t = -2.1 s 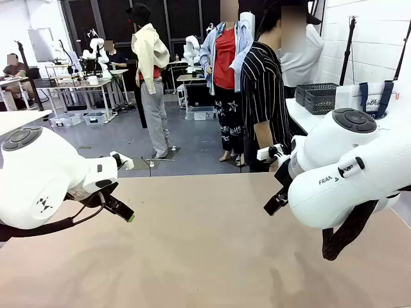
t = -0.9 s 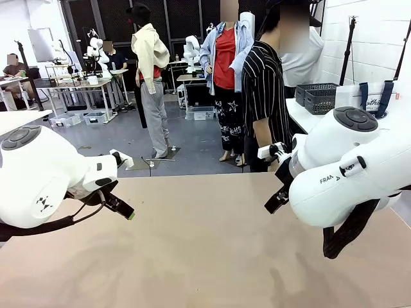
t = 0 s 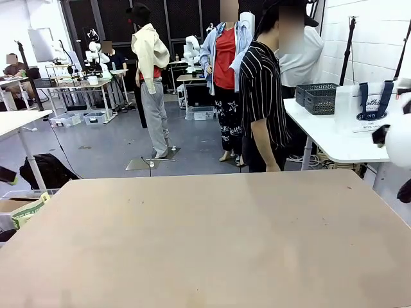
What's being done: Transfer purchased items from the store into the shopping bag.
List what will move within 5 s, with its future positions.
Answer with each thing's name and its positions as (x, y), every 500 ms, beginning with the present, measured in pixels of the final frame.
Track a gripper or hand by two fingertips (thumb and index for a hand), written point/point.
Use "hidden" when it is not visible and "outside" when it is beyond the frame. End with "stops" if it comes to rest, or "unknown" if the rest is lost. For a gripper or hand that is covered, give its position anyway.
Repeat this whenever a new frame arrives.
white shopping bag with navy handles: (372, 108) (372, 108) (372, 108) (372, 108) (369, 107) (350, 102) (326, 96) (284, 101) (241, 115) (206, 130) (184, 152)
hand on the left: (281, 178)/(278, 185) (283, 178)/(279, 185) (304, 152)/(305, 158) (325, 127)/(331, 131) (337, 106)/(346, 108) (315, 102)/(322, 102) (287, 99)/(294, 99) (245, 102)/(252, 103) (212, 109)/(216, 111) (192, 116)/(189, 119) (181, 130)/(175, 134)
hand on the right: outside outside outside outside outside (282, 150)/(283, 155) (282, 153)/(284, 158) (269, 158)/(273, 162) (260, 166)/(264, 169) (259, 173)/(263, 179) (258, 178)/(262, 185)
robot's left gripper: (20, 179)/outside (2, 185)/outside (6, 184)/outside stops
robot's right gripper: outside/(383, 144) outside/(394, 161) outside/(395, 156) stops

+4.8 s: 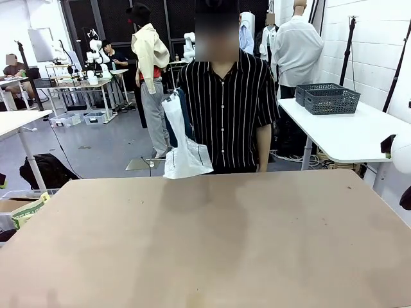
white shopping bag with navy handles: (185, 140) (183, 170) (180, 200) stops
hand on the left: (179, 120)/(173, 123) (184, 145)/(178, 151) (188, 171)/(182, 178) outside outside outside outside outside outside (279, 143)/(280, 148) (297, 115)/(300, 119)
hand on the right: (258, 178)/(262, 185) outside outside outside outside outside outside (250, 173)/(255, 176) outside outside outside
robot's left gripper: (6, 184)/outside (6, 184)/outside (6, 184)/outside (6, 184)/outside (35, 161)/(6, 155) (123, 123)/(102, 112) (123, 123)/(103, 114) (162, 119)/(145, 113) (174, 133)/(160, 128) (188, 134)/(177, 131) (193, 141)/(182, 139)
robot's right gripper: outside/(395, 157) outside/(395, 157) outside/(395, 157) outside/(395, 157) (402, 141)/(365, 141) (284, 122)/(256, 126) (282, 123)/(254, 127) (232, 126)/(204, 128) (206, 140)/(178, 138) (205, 148)/(178, 147) (206, 152)/(179, 150)

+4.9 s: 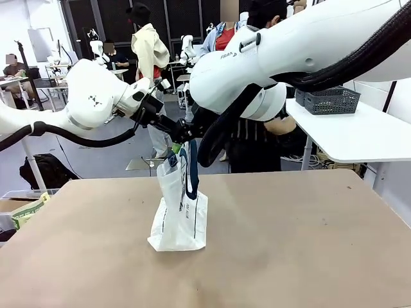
white shopping bag with navy handles: (180, 200) (180, 200) (180, 200) (180, 198) (180, 196) (180, 194) (183, 185) (174, 178) (165, 177) (165, 181) (167, 183)
dark grey plastic basket: (332, 101) (332, 101) (332, 101) (329, 103) (326, 106) (322, 109) (320, 109) (312, 108) (297, 109) (293, 119) (277, 132)
hand on the left: (292, 117)/(295, 121) (314, 107)/(317, 110) (332, 93)/(340, 96) (332, 94)/(341, 98) (327, 97)/(337, 103) (323, 101)/(333, 108) (318, 105)/(328, 110) outside outside (275, 116)/(284, 118) outside
robot's left gripper: (192, 140)/(181, 137) (196, 141)/(186, 139) (194, 146)/(183, 143) (191, 150)/(179, 148) (190, 152)/(181, 149) (188, 151)/(184, 150) (181, 146)/(181, 146) (155, 142)/(155, 142) (129, 154)/(129, 153) (127, 152)/(126, 152) (130, 158)/(130, 158)
robot's right gripper: (205, 151)/(178, 150) (206, 155)/(179, 153) (206, 157)/(180, 155) (207, 157)/(180, 156) (202, 161)/(183, 160) (196, 162)/(191, 162) (198, 162)/(198, 162) (204, 162)/(203, 162) (204, 165)/(203, 166) stops

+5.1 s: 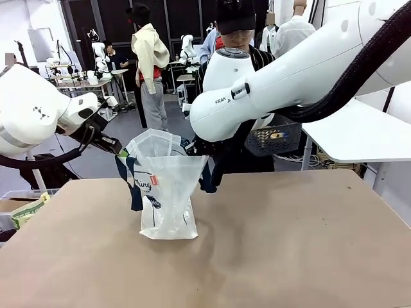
dark grey plastic basket: (274, 135) (273, 148) (273, 162) (267, 182) (264, 193) stops
small pale tape roll: hidden (277, 152) (277, 163) (273, 185) (274, 202) (275, 207) stops
brown spiral notebook: (270, 135) (267, 148) (269, 162) (264, 182) (261, 194) stops
yellow utility knife: hidden hidden (244, 164) (236, 181) (233, 193) stops
black and pink pen: hidden hidden (249, 166) (241, 183) (238, 196) stops
yellow tape measure: hidden hidden (278, 155) (272, 171) (270, 181) (270, 184) (270, 184) (270, 184) (270, 184) hidden hidden
hand on the left: outside outside (236, 158)/(239, 169) (229, 174)/(232, 187) (224, 184)/(228, 198) (224, 185)/(229, 199) (224, 186)/(229, 200) (224, 185)/(229, 199) (233, 171)/(230, 183) (268, 175)/(267, 187) (280, 197)/(279, 205)
hand on the right: outside outside (292, 132)/(302, 141) (287, 149)/(297, 160) (286, 160)/(295, 170) (286, 161)/(295, 171) stops

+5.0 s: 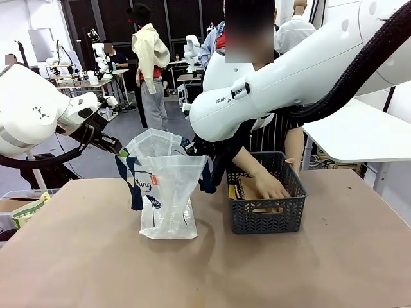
small pale tape roll: (275, 207) (262, 190) hidden hidden hidden hidden hidden hidden hidden hidden hidden
brown spiral notebook: (261, 196) (261, 196) (261, 196) (261, 196) (261, 196) (261, 196) (269, 170) (230, 132) (192, 125) (175, 145) (165, 157)
hand on the left: (280, 197)/(279, 205) (269, 186)/(265, 196) outside (159, 135)/(153, 142) outside (263, 167)/(261, 180) (264, 152)/(264, 164) (224, 117)/(227, 120) (188, 108)/(190, 109) (172, 125)/(170, 132) (166, 129)/(161, 139)

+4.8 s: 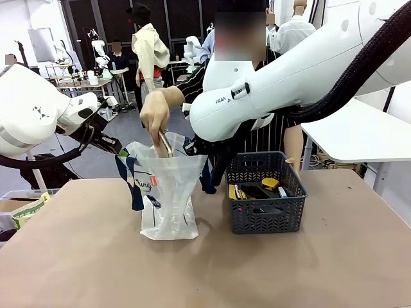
yellow utility knife: (234, 196) (234, 196) (234, 196) (234, 196) (234, 196) (240, 194) (253, 188) (251, 182) (240, 163) (193, 122) (153, 102)
black and pink pen: (239, 199) (239, 199) (239, 199) (239, 199) (240, 199) (248, 197) (260, 193) (262, 189) (263, 179) hidden (162, 114)
hand on the left: (162, 135)/(158, 146) (171, 121)/(166, 129) (181, 107)/(174, 111) (202, 110)/(192, 115) (256, 171)/(241, 189) (259, 190)/(242, 199) (265, 189)/(256, 198) (265, 185)/(260, 193) (255, 160)/(251, 175) (202, 118)/(201, 125) (165, 107)/(157, 117)

